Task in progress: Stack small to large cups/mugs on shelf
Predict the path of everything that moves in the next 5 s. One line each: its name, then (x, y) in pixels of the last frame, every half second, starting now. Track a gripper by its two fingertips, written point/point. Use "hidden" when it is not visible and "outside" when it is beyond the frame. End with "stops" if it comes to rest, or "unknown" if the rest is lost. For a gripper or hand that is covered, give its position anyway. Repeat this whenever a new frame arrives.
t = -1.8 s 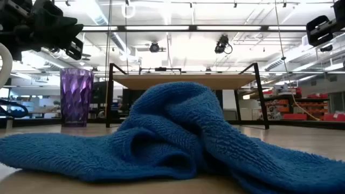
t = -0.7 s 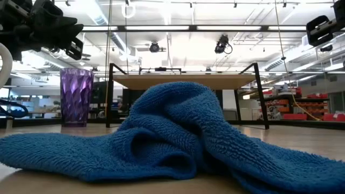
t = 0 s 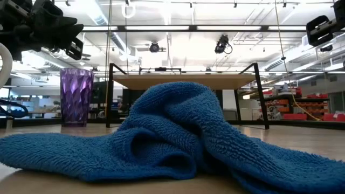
robot's left gripper: (82, 26)/(77, 21) (82, 26)/(77, 21) (82, 26)/(77, 21) (83, 26)/(77, 21) (82, 25)/(77, 21) (87, 21)/(82, 15) (87, 10)/(83, 5) (87, 10)/(83, 4) (87, 10)/(82, 4) (96, 21)/(93, 15) (115, 27)/(114, 22)
robot's right gripper: outside outside outside outside outside outside outside (288, 21)/(287, 22) (315, 45)/(315, 46) (282, 31)/(283, 33) outside/(277, 1)

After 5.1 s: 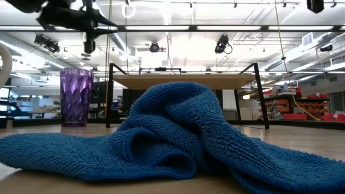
robot's left gripper: (117, 30)/(118, 26) (116, 42)/(117, 38) (117, 42)/(118, 38) (115, 59)/(116, 54) (114, 61)/(115, 56) (118, 64)/(119, 59) (122, 70)/(124, 65) (120, 65)/(121, 61) (117, 72)/(118, 68) (122, 73)/(123, 70) (125, 67)/(126, 65)
robot's right gripper: outside (270, 3)/(271, 7) (250, 42)/(252, 44) (241, 64)/(243, 66) (241, 67)/(244, 69) (235, 71)/(237, 74) stops

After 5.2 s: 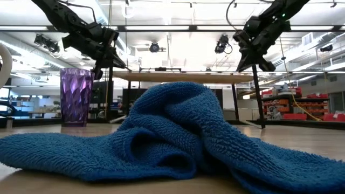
wooden shelf with black metal frame: (184, 87) (181, 82) (177, 74) (180, 77) (181, 78) (181, 78) (181, 77) (181, 76) (182, 75) (183, 71) (185, 62)
purple faceted cup: (76, 97) (76, 97) (76, 97) (77, 97) (82, 96) (87, 96) (86, 96) stops
robot's left gripper: (126, 65)/(127, 63) (128, 62)/(128, 60) (130, 54)/(130, 54) (128, 58)/(128, 58) (127, 64)/(127, 63) (127, 64)/(128, 63) (127, 61)/(127, 61) (126, 57)/(127, 57) (126, 58)/(127, 56) (127, 58)/(128, 56) (129, 49)/(130, 46)
robot's right gripper: (236, 66)/(237, 67) (236, 54)/(237, 54) (239, 51)/(239, 52) (250, 47)/(250, 47) (250, 52)/(251, 52) (251, 52)/(252, 53) (251, 52)/(252, 52) (252, 51)/(253, 52) (254, 51)/(255, 52) (254, 52)/(255, 52) (255, 47)/(256, 48)

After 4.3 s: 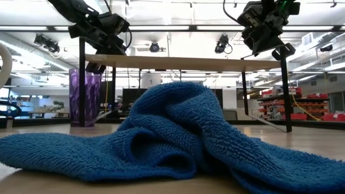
wooden shelf with black metal frame: (182, 75) (185, 66) (187, 57) (190, 49) (195, 44) (192, 46) (188, 53) (187, 59) (187, 64) (186, 65) (187, 66)
robot's left gripper: (127, 58)/(128, 56) (128, 54)/(130, 51) (129, 42)/(130, 39) (126, 30)/(127, 27) (120, 27)/(121, 24) (115, 31)/(116, 28) (110, 35)/(112, 32) (109, 43)/(110, 40) (112, 50)/(114, 47) (114, 54)/(115, 51) (116, 55)/(119, 51)
robot's right gripper: (254, 51)/(255, 52) (255, 51)/(255, 52) (259, 35)/(260, 35) (275, 18)/(275, 18) (290, 10)/(291, 10) (289, 12)/(290, 12) (290, 12)/(290, 13) (280, 25)/(280, 26) (279, 33)/(280, 35) (273, 40)/(274, 42) (269, 40)/(273, 45)

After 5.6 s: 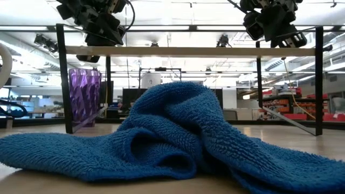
wooden shelf with black metal frame: (188, 67) (188, 66) (188, 65) (189, 64) (193, 65) (195, 63) (195, 63) (197, 63) (199, 64) (201, 61) (203, 52)
robot's left gripper: (116, 56)/(119, 50) (114, 51)/(116, 45) (121, 53)/(124, 47) (116, 54)/(119, 48) (116, 52)/(118, 47) (112, 49)/(115, 43) (116, 49)/(118, 42) (118, 48)/(121, 40) (120, 48)/(123, 41) (120, 40)/(124, 32) (117, 35)/(122, 27)
robot's right gripper: (270, 39)/(274, 45) (271, 38)/(275, 44) (276, 37)/(280, 42) (275, 27)/(278, 31) (288, 32)/(291, 36) (288, 31)/(291, 35) (282, 37)/(285, 42) (278, 41)/(282, 50) (288, 40)/(291, 49) (292, 30)/(297, 39) (295, 9)/(300, 20)

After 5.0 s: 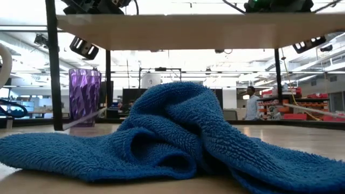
wooden shelf with black metal frame: (203, 52) (202, 44) (195, 47) (192, 55) (191, 60) (191, 62) (190, 64) (190, 65) (196, 67) stops
robot's left gripper: (117, 35)/(122, 27) (118, 29)/(123, 22) (112, 34)/(117, 27) (110, 41)/(115, 34) (109, 48)/(115, 41) (109, 47)/(116, 38) (105, 52)/(114, 40) (104, 53)/(113, 42) (105, 54)/(114, 43) (106, 54)/(114, 42) (105, 56)/(114, 45)
robot's right gripper: (295, 9)/(300, 20) (291, 8)/(296, 18) (285, 20)/(291, 30) (283, 23)/(289, 32) (281, 29)/(287, 38) (281, 29)/(287, 38) (282, 28)/(288, 37) (283, 28)/(289, 37) (287, 30)/(293, 38) (285, 34)/(290, 42) (288, 39)/(289, 41)

